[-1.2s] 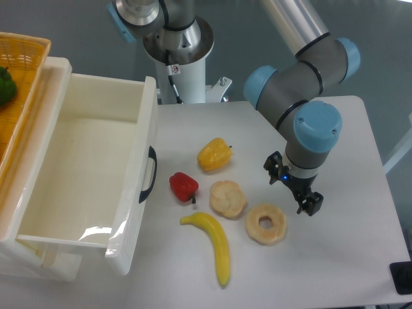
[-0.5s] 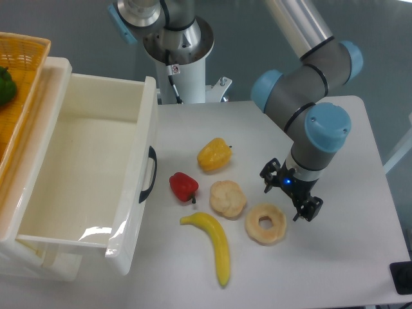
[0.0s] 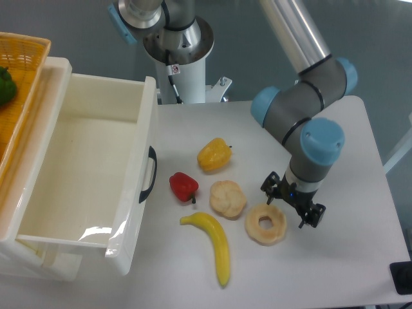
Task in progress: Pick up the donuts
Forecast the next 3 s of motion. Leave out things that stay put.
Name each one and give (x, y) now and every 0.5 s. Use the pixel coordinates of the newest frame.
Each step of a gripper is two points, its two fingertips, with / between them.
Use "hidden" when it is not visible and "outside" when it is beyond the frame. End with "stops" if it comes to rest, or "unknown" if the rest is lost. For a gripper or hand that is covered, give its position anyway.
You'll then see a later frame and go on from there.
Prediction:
tan ring donut: (266, 224) (266, 224) (267, 225) (269, 226) (272, 227) (284, 224) (294, 212)
gripper: (303, 221)/(273, 199) (300, 238)/(268, 220) (296, 238)/(268, 221) (290, 236)/(271, 225) (281, 231)/(281, 231) (298, 233)/(298, 233) (308, 220)/(308, 220)

